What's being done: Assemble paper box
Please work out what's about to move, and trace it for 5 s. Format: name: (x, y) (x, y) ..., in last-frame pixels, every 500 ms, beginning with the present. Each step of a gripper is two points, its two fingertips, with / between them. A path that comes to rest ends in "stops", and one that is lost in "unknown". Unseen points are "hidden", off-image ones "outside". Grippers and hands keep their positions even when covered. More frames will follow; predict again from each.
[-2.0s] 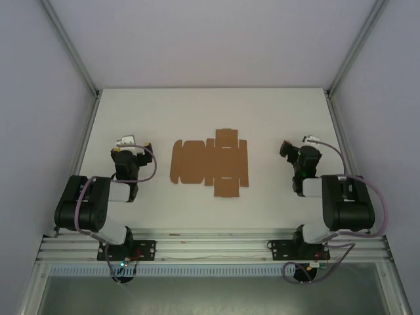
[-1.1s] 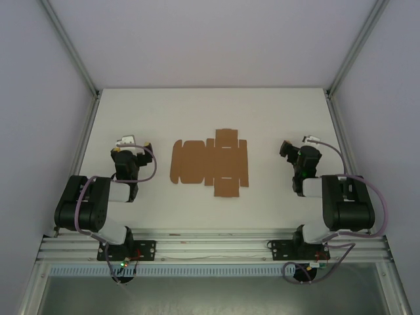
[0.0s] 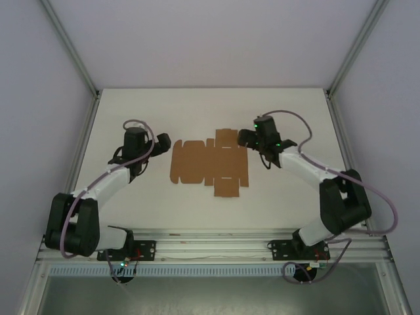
brown cardboard box: (211, 162) (211, 162) (211, 161) (212, 151) (212, 140) (213, 129) (217, 127) (221, 125) (219, 138) (212, 163) (210, 168)
robot's left gripper: (146, 143)/(166, 137) (160, 156)/(178, 151) (172, 159)/(187, 153) (190, 152)/(200, 147) (194, 143)/(195, 142) (195, 122)/(196, 122) (199, 108)/(199, 108) (196, 108)/(197, 108) (159, 131)/(178, 126) (166, 139)/(184, 135) (187, 124)/(202, 120)
robot's right gripper: (238, 138)/(257, 137) (234, 156)/(241, 156) (237, 156)/(242, 156) (236, 155)/(241, 155) (236, 155)/(243, 154) (247, 137)/(265, 137) (253, 132)/(261, 130) (257, 127)/(257, 127) (248, 139)/(248, 139) (230, 147)/(230, 147) (220, 145)/(219, 145)

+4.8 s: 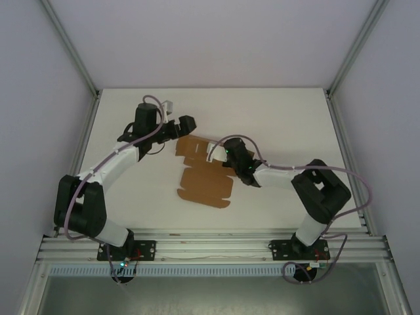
brown cardboard box: (210, 169) (209, 168) (208, 165) (208, 162) (207, 158) (205, 156) (203, 156) (202, 156) (205, 157) (210, 161) (215, 164)
robot's left gripper: (181, 128)/(196, 123) (191, 133)/(204, 129) (199, 136)/(206, 134) (202, 135)/(205, 134) (167, 141)/(186, 137) (157, 153)/(176, 148) (174, 150)/(189, 148) (186, 147)/(189, 147) (179, 150)/(189, 149) (147, 133)/(168, 129) (177, 139)/(189, 137)

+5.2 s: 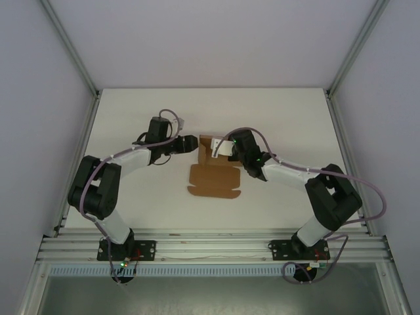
brown cardboard box: (217, 165) (218, 161) (219, 157) (217, 158) stops
robot's left gripper: (188, 143)/(199, 142) (184, 156)/(195, 157) (183, 147)/(195, 149) (188, 145)/(200, 149) (197, 143)/(203, 145) (201, 138)/(201, 138) (197, 138)/(203, 139) (200, 138)/(201, 139) (197, 137)/(198, 137) (186, 144)/(199, 145) (194, 141)/(201, 141)
robot's right gripper: (224, 139)/(224, 139) (223, 138)/(223, 138) (220, 131)/(220, 131) (220, 139)/(220, 139) stops

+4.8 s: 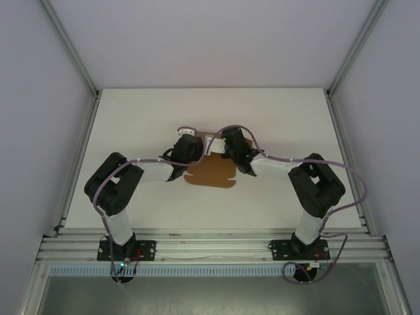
brown cardboard box: (215, 158) (215, 158) (214, 156) (213, 154) (218, 146) (217, 147) (216, 148) stops
robot's left gripper: (189, 142)/(201, 143) (198, 141)/(198, 141) (195, 139)/(195, 139) (193, 136)/(194, 136) stops
robot's right gripper: (219, 137)/(219, 137) (220, 141)/(219, 135) (232, 134)/(246, 111) (231, 134)/(247, 115) (224, 120)/(247, 111) (246, 140)/(270, 135) (244, 139)/(267, 134) (229, 134)/(251, 127) (228, 135)/(250, 129) (258, 129)/(281, 124) (247, 134)/(256, 128)

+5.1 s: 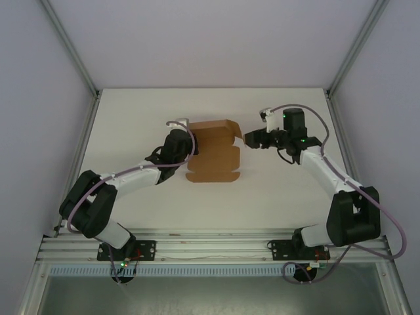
brown cardboard box: (213, 150) (215, 151) (218, 149) (219, 146) (221, 146) (222, 146) (223, 145) (221, 148) (218, 154) (199, 173) (199, 172)
robot's left gripper: (193, 134)/(194, 134) (195, 135)/(196, 135) (196, 137)/(197, 137) (196, 134)/(196, 134) (197, 135)/(198, 135) (198, 135)/(199, 135) (200, 133)/(201, 133) (199, 135)/(200, 135) (200, 136)/(201, 137) (199, 147)/(199, 147) (203, 159)/(204, 160)
robot's right gripper: (242, 138)/(250, 131) (226, 142)/(232, 134) (223, 128)/(226, 125) (223, 120)/(225, 119) (225, 123)/(231, 119) (231, 121)/(232, 121) (233, 118)/(234, 118) (221, 132)/(242, 120) (238, 131)/(263, 122) (261, 140)/(285, 137) (259, 147)/(283, 144)

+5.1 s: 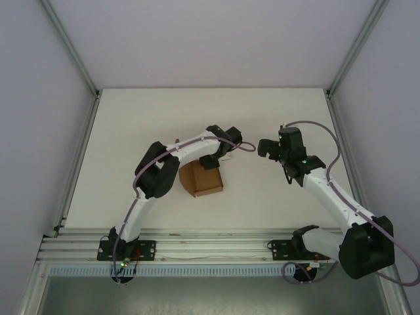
brown cardboard box: (199, 172) (201, 171) (201, 171) (201, 171) (201, 169) (197, 146) (207, 148) (209, 148) (210, 147) (210, 145) (213, 137)
robot's left gripper: (203, 159)/(204, 160) (205, 154)/(206, 162) (203, 128)/(212, 151) (142, 121)/(169, 122) (133, 140)/(159, 136) (131, 134)/(157, 130) (150, 131)/(175, 132) (174, 126)/(194, 138) (180, 125)/(193, 141) (189, 133)/(189, 133) (194, 127)/(194, 128)
robot's right gripper: (260, 146)/(283, 144) (260, 146)/(284, 144) (256, 149)/(278, 142) (212, 159)/(217, 139) (204, 159)/(205, 153) (218, 155)/(218, 155) (216, 166)/(230, 162) (217, 142)/(233, 124) (223, 140)/(226, 127) (227, 135)/(227, 134) (226, 126)/(226, 126)

